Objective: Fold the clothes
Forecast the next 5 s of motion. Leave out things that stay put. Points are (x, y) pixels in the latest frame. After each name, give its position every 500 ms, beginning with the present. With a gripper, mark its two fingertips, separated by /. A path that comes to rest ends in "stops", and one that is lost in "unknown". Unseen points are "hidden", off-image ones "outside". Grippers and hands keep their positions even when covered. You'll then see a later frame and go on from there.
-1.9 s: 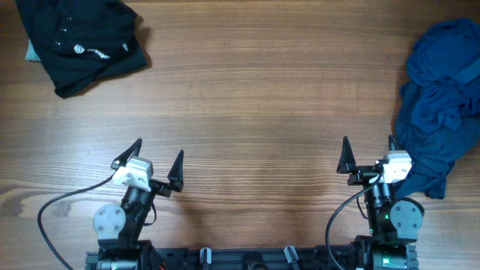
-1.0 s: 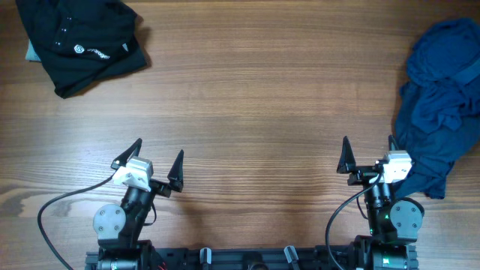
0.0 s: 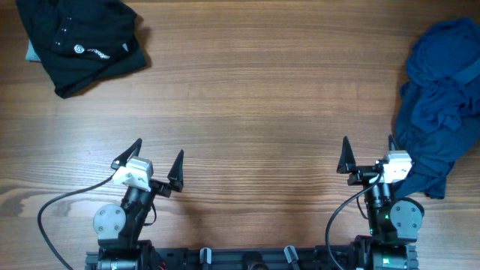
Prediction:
robot's left gripper: (142, 141)/(181, 152) (142, 141)/(181, 152) (142, 141)/(181, 152) (142, 141)/(181, 152) (145, 141)/(183, 154) (158, 143)/(194, 161) (154, 142)/(191, 159) (142, 141)/(180, 152) stops
robot's right gripper: (347, 138)/(389, 136) (347, 138)/(389, 136) (347, 138)/(389, 136) (347, 138)/(389, 136) (347, 138)/(389, 136) (340, 139)/(379, 135) (328, 146)/(337, 146) (329, 149)/(353, 135) (381, 70)/(422, 87) (420, 53)/(465, 66) (427, 80)/(467, 92)

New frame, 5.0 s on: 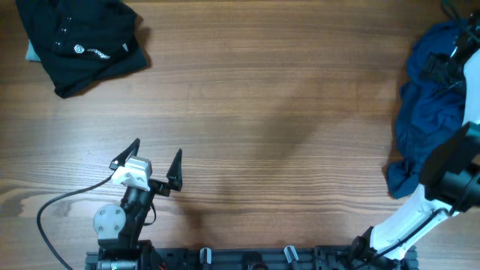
bright blue shirt: (447, 73) (447, 73) (447, 73) (447, 73) (447, 73) (447, 73) (447, 73) (447, 73) (447, 72) (413, 65) (333, 84)
navy blue garment: (435, 138) (435, 138) (435, 138) (435, 138) (435, 138) (435, 138) (435, 138) (435, 138) (435, 138) (431, 140) (424, 140)
robot's right gripper: (427, 80)/(467, 92) (424, 91)/(463, 103) (424, 95)/(458, 105) (422, 100)/(452, 109) (425, 108)/(443, 112) (439, 92)/(450, 96) (433, 88)/(457, 98) (425, 98)/(448, 107) (431, 104)/(431, 104) (398, 54)/(398, 54) (286, 64)/(286, 64)

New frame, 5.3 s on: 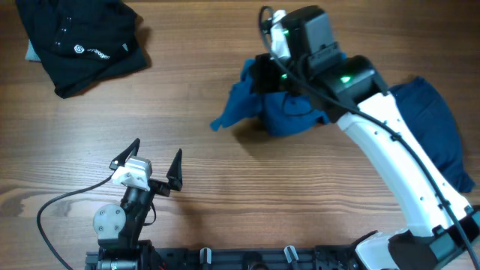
bright blue shirt: (285, 97) (275, 104) (271, 107) (269, 110) (269, 110) (269, 110) (269, 110) (267, 110) (264, 110) (270, 116) (276, 123)
robot's right gripper: (251, 71)/(251, 71) (215, 99)/(219, 98) (221, 99)/(251, 96) (280, 85)/(313, 89) (279, 99)/(303, 115) (275, 87)/(299, 110) (280, 101)/(293, 113) (288, 104)/(289, 105) (295, 88)/(295, 89) (326, 107)/(326, 107) (367, 121)/(369, 123)

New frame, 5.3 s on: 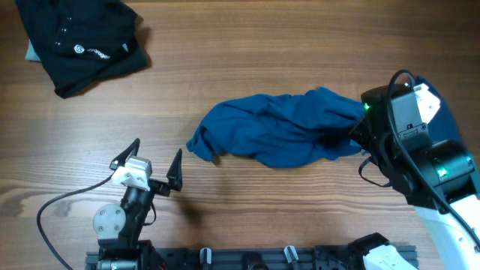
bright blue shirt: (281, 128) (281, 128) (281, 128) (284, 129) (291, 134) (294, 137) stops
robot's left gripper: (140, 141)/(179, 151) (140, 141)/(179, 151) (184, 153)/(212, 191) (195, 161)/(216, 201) (170, 138)/(201, 165) (172, 115)/(199, 120) (190, 135)/(215, 125) (187, 142)/(215, 128) (196, 142)/(224, 129) (197, 139)/(224, 126) (210, 132)/(210, 132)
robot's right gripper: (375, 124)/(376, 125) (376, 124)/(377, 124) (373, 119)/(374, 119) (368, 111)/(373, 114) (357, 102)/(380, 116) (326, 94)/(364, 105) (318, 91)/(349, 98) (316, 116)/(326, 117) (317, 121)/(322, 122) (315, 123)/(315, 123) (316, 119)/(316, 119)

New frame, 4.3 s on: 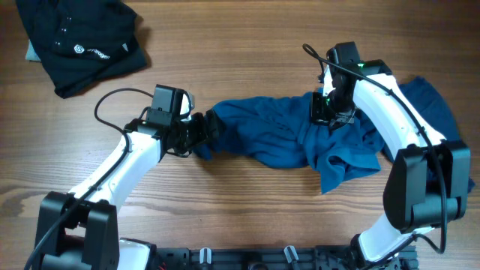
bright blue shirt: (294, 137) (295, 137) (286, 137) (278, 140) (279, 148) (280, 157) stops
robot's left gripper: (197, 139)/(224, 126) (210, 132)/(210, 132) (205, 128)/(205, 128) (164, 140)/(169, 137) (142, 145)/(158, 136) (161, 146)/(184, 136) (160, 143)/(192, 133) stops
robot's right gripper: (317, 122)/(318, 122) (314, 123)/(314, 123) (332, 113)/(332, 113) (361, 125)/(362, 125) (355, 119)/(374, 126) (317, 144)/(339, 156) (269, 169)/(296, 189) (266, 188)/(295, 211) (259, 200)/(287, 221) (256, 204)/(286, 226) (260, 200)/(272, 209)

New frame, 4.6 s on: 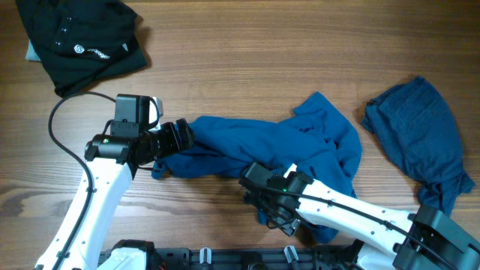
robot's left gripper: (160, 145)/(192, 134) (160, 146)/(192, 135) (167, 147)/(200, 141) (180, 145)/(212, 144) (194, 150)/(227, 153) (226, 138)/(253, 137) (227, 143)/(252, 133) (231, 139)/(254, 124) (222, 137)/(245, 119) (194, 137)/(215, 113) (192, 138)/(213, 115)
robot's right gripper: (253, 200)/(283, 222) (264, 203)/(269, 206) (282, 200)/(283, 200) (295, 163)/(296, 163) (350, 153)/(351, 153) (375, 153)/(375, 153) (340, 168)/(362, 184) (263, 190)/(285, 206) (264, 194)/(284, 215) (272, 196)/(288, 223) (275, 189)/(290, 215)

